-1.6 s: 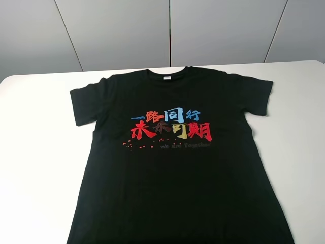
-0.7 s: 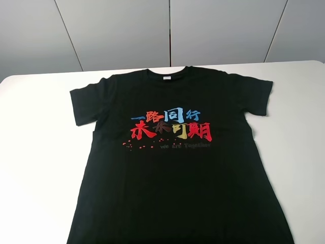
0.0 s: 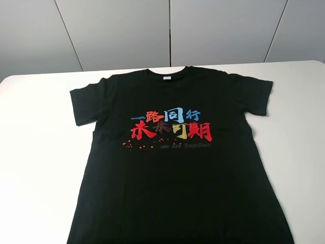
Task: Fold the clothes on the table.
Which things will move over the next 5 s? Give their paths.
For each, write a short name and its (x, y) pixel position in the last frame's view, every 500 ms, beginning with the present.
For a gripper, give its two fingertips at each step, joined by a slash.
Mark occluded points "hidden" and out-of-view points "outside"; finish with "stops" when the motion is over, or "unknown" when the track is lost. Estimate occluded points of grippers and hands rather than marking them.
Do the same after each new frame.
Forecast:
left gripper: outside outside outside outside outside (59, 100)/(60, 97) (95, 121)/(96, 118) (105, 132)/(106, 128) (104, 134)/(105, 123) (101, 143)/(103, 125) (101, 144)/(103, 125)
right gripper: outside outside outside outside outside (273, 99)/(270, 95) (245, 112)/(243, 109) (231, 117)/(229, 114) (229, 116)/(227, 113) (229, 115)/(227, 112) (228, 113)/(226, 110)

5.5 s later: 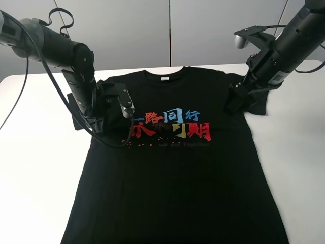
black printed T-shirt: (173, 160) (171, 160) (171, 160) (171, 160) (171, 160) (171, 160) (173, 152) (179, 133) (179, 85) (184, 73) (178, 99)
left gripper: (102, 137)/(103, 133) (102, 137)/(103, 134) (102, 137)/(103, 134) (102, 137)/(103, 134) (101, 137)/(102, 134) (101, 137)/(102, 134) (103, 123)/(104, 120) (110, 89)/(111, 86) (101, 38)/(103, 35) (95, 30)/(96, 28) (89, 49)/(91, 47)
right gripper: (228, 113)/(226, 110) (232, 114)/(230, 109) (229, 130)/(229, 119) (227, 140)/(228, 123) (228, 138)/(229, 125) (230, 134)/(230, 127) (234, 120)/(233, 117) (240, 93)/(239, 91) (249, 46)/(247, 43) (270, 36)/(267, 34) (274, 78)/(270, 76)

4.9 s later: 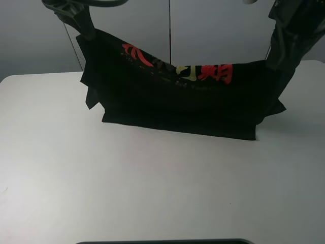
black printed T-shirt: (179, 94) (174, 114) (170, 133) (173, 140) (175, 131) (173, 128) stops
left gripper: (90, 39)/(92, 37) (83, 81)/(85, 79) (76, 124)/(79, 122) (82, 131)/(84, 128) (96, 110)/(98, 108) (109, 106)/(108, 102) (120, 101)/(110, 94) (115, 100)/(99, 105) (110, 106)/(93, 114) (106, 113)/(90, 121) (106, 115)/(90, 122)
right gripper: (275, 69)/(271, 67) (271, 108)/(267, 105) (266, 147)/(263, 143) (261, 157)/(257, 154) (247, 130)/(244, 127) (232, 124)/(230, 121) (225, 117)/(227, 113) (223, 116)/(244, 117) (223, 123)/(249, 125) (223, 128)/(251, 133) (222, 131)/(250, 137)

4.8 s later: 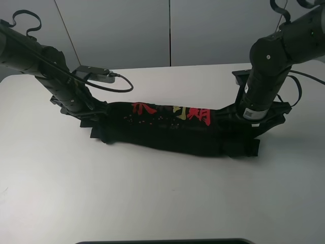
black printed T-shirt: (173, 129) (173, 129) (172, 130) (171, 129) (172, 130) (174, 131) (197, 127) (210, 122) (191, 118) (171, 123) (165, 125)
left gripper: (106, 115)/(90, 122) (106, 115)/(90, 122) (106, 115)/(90, 122) (106, 116)/(90, 122) (104, 109)/(84, 111) (100, 97)/(75, 94) (87, 98)/(61, 95) (78, 102)/(51, 99) (77, 105)/(50, 102) stops
right gripper: (221, 130)/(250, 136) (222, 132)/(250, 139) (222, 133)/(248, 141) (224, 135)/(238, 139) (229, 136)/(234, 138) (233, 137)/(237, 138) (256, 119)/(259, 121) (261, 98)/(264, 100) (219, 85)/(223, 87) (170, 98)/(174, 100) (155, 101)/(180, 99)

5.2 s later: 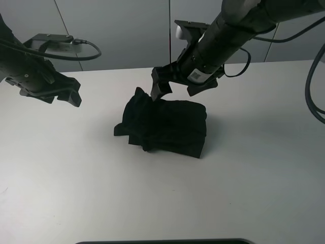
left gripper: (78, 105)/(51, 102) (105, 108)/(79, 104) (149, 104)/(123, 97) (169, 111)/(144, 105) (143, 112)/(127, 108) (139, 97)/(116, 90) (140, 102)/(121, 91) (143, 130)/(126, 121) (142, 85)/(134, 77) (96, 71)/(93, 68) (26, 127)/(26, 124)
right gripper: (155, 99)/(191, 95) (216, 104)/(255, 92) (236, 119)/(278, 107) (234, 120)/(275, 109) (232, 118)/(274, 107) (232, 117)/(273, 106) (231, 116)/(272, 105) (231, 117)/(271, 106) (231, 123)/(271, 111) (258, 102)/(281, 100) outside

